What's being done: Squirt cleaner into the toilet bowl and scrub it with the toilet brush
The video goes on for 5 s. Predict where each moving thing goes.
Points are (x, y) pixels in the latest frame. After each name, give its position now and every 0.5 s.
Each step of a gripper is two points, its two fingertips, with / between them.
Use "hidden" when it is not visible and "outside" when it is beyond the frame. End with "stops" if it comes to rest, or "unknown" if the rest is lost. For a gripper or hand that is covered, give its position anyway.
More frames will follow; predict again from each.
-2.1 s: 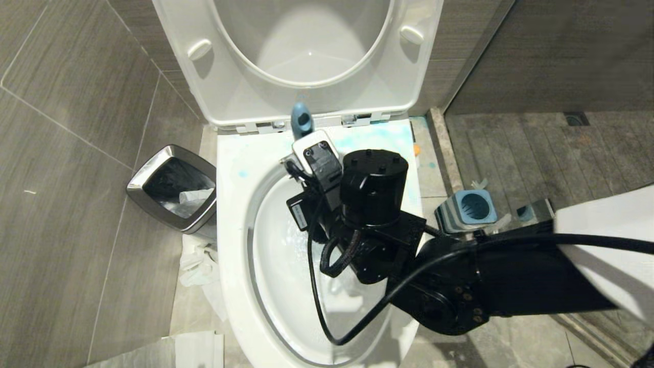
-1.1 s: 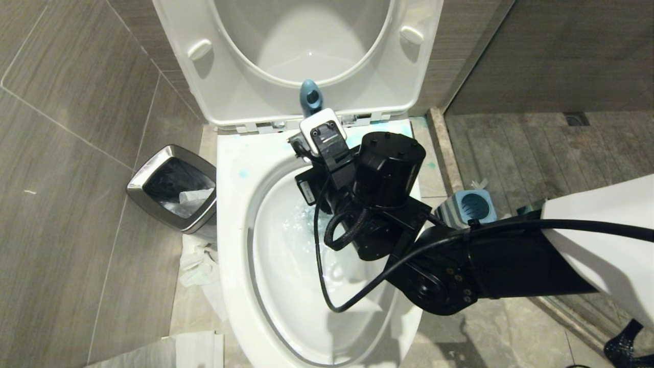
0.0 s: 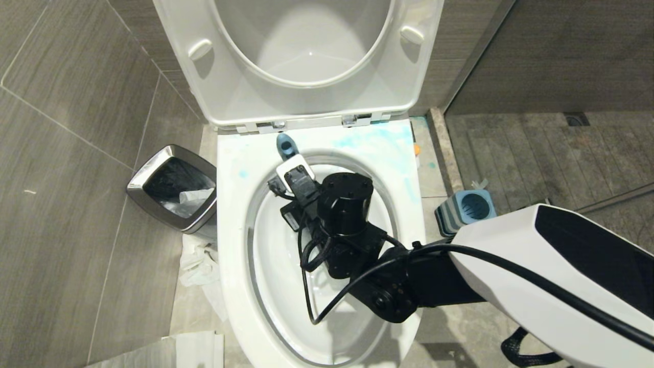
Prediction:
blue toilet brush with black bristles: (307, 196) (308, 151) (291, 140) (255, 186) (274, 231) (341, 193) (350, 164) (317, 190) (311, 188) (327, 139) (344, 102)
robot's right gripper: (297, 175)/(304, 171) (295, 127)/(303, 122) (282, 111)/(291, 107) (228, 159)/(238, 153) (256, 226)/(265, 219) (331, 166)/(341, 161) (337, 136)/(345, 132) (306, 171)/(314, 168) (301, 173)/(308, 170) (311, 118)/(320, 115) (326, 92)/(336, 89)

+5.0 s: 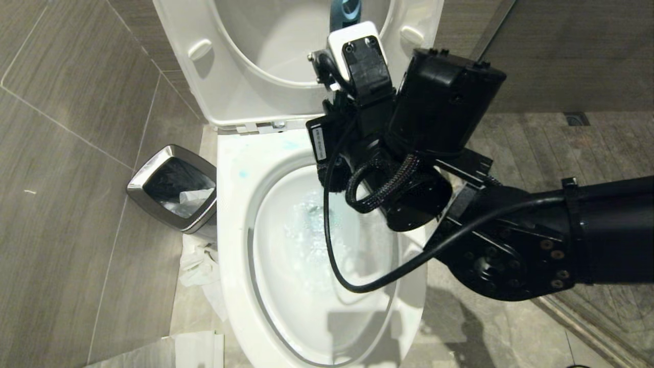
blue toilet brush with black bristles: (344, 102) (358, 107) (369, 96) (421, 95) (473, 95) (522, 98) (524, 148) (515, 167) (507, 164) (497, 174) (498, 183)
robot's right gripper: (326, 92)/(336, 89) (347, 69)/(358, 66) (373, 9)/(386, 7) outside outside (531, 55)/(540, 53) (522, 130)/(529, 129) (514, 146)/(520, 146) (507, 145)/(513, 144) (494, 162)/(499, 162) (488, 194)/(490, 193)

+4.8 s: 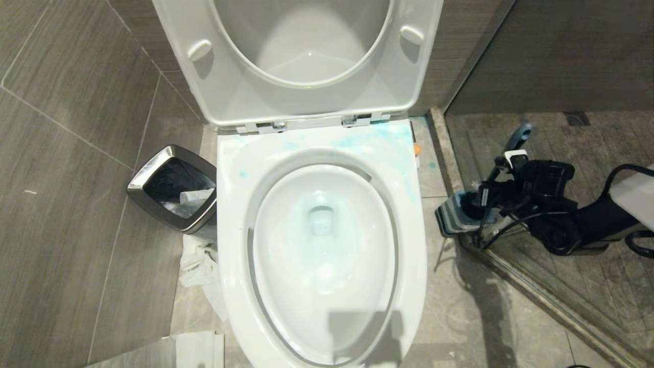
blue toilet brush with black bristles: (495, 179) (504, 190) stops
robot's right gripper: (487, 183)/(492, 182) (491, 198)/(492, 198) (500, 220)/(500, 219) (533, 201)/(534, 201) (653, 234)/outside outside outside stops

